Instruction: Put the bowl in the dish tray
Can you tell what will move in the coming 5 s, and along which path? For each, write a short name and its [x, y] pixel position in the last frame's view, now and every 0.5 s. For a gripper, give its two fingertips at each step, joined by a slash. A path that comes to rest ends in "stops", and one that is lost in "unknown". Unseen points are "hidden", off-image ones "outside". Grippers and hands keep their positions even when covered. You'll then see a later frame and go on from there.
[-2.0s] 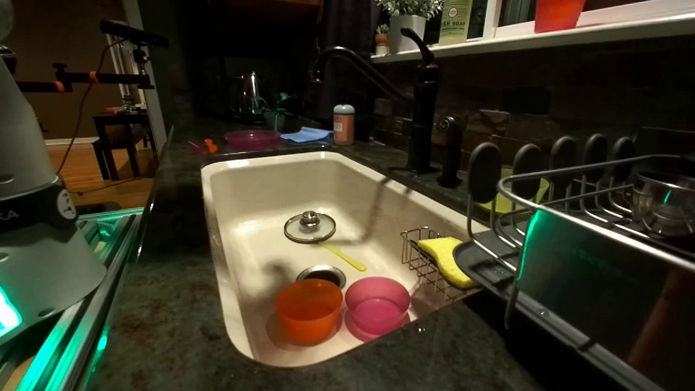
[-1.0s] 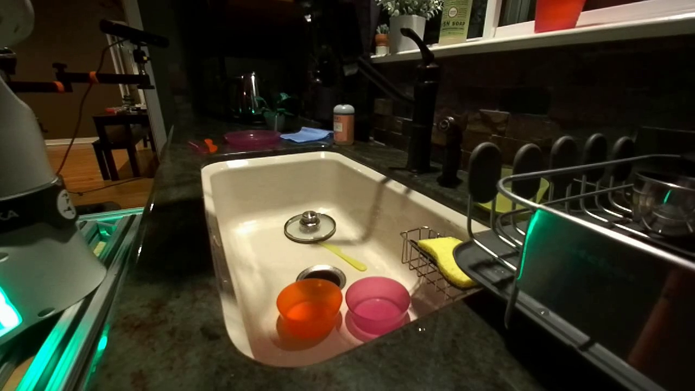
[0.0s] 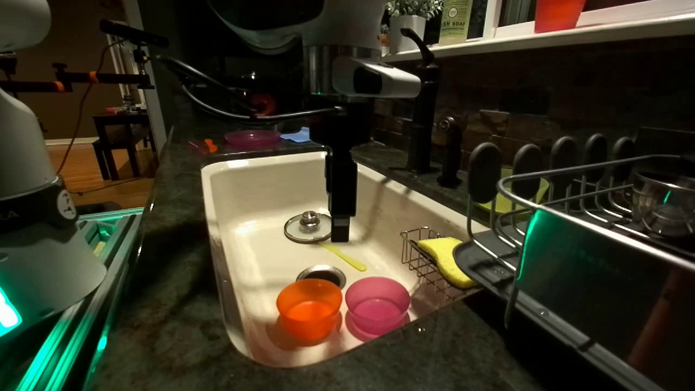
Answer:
pink plastic bowl: [378, 305] [378, 305] [378, 305] [378, 305] [378, 305] [379, 304] [382, 301] [384, 296] [359, 276] [337, 256] [349, 232]
gripper: [340, 241]/[335, 213] [350, 240]/[345, 212] [352, 268]/[351, 235] [360, 301]/[356, 266] [382, 329]/[372, 291] [394, 332]/[384, 300] [392, 322]/[389, 313] [390, 315]/[390, 313] [362, 295]/[361, 294] [342, 269]/[341, 268] [362, 235]/[362, 235]

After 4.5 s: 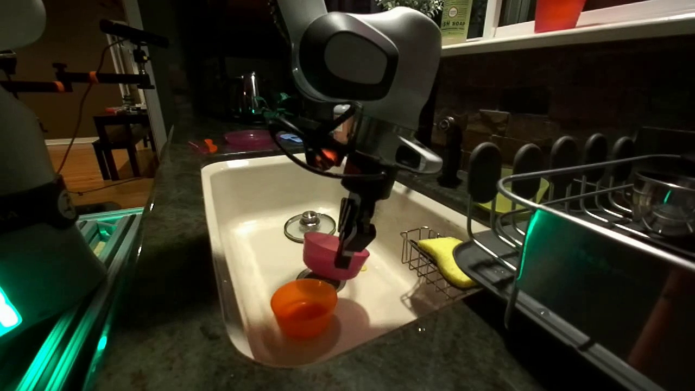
pink plastic bowl: [336, 255] [351, 230] [374, 199] [388, 168] [401, 138] [418, 88] [434, 45] [445, 18] [457, 11] [466, 6] [478, 17]
gripper: [341, 267]/[341, 266] [366, 232]/[365, 232] [394, 177]/[392, 177] [427, 118]/[425, 120] [427, 103]/[426, 106] [441, 51]/[439, 54] outside outside outside outside outside

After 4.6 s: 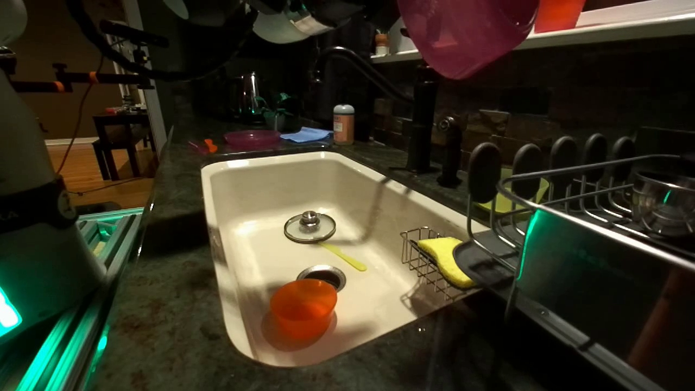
pink plastic bowl: [468, 5] [481, 20] [493, 34] [502, 58] [502, 77] [498, 94] [493, 111] [479, 124] [463, 141] [452, 155] [449, 168]
gripper: outside outside outside outside [499, 18]/[499, 23] [490, 36]/[490, 40] [485, 53]/[485, 57] [486, 58]/[487, 62] [484, 49]/[487, 99] [477, 38]/[483, 122] [475, 49]/[481, 133]

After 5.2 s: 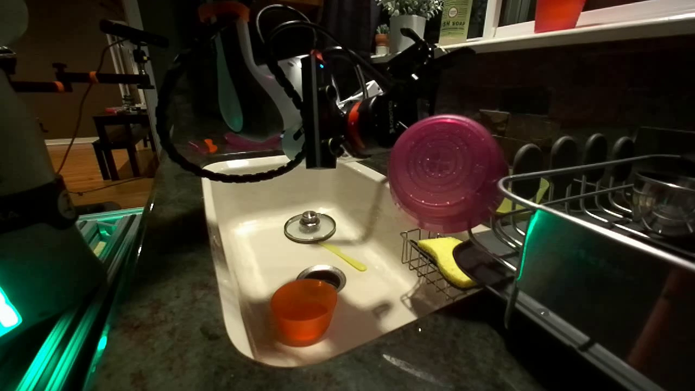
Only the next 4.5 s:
gripper: [474, 57]/[478, 141] [476, 67]/[479, 152] [479, 88]/[471, 167] [478, 95]/[466, 169] [457, 95]/[442, 164] [422, 39]/[417, 114] outside/[406, 66] outside/[398, 51] outside/[387, 40] outside/[388, 46]

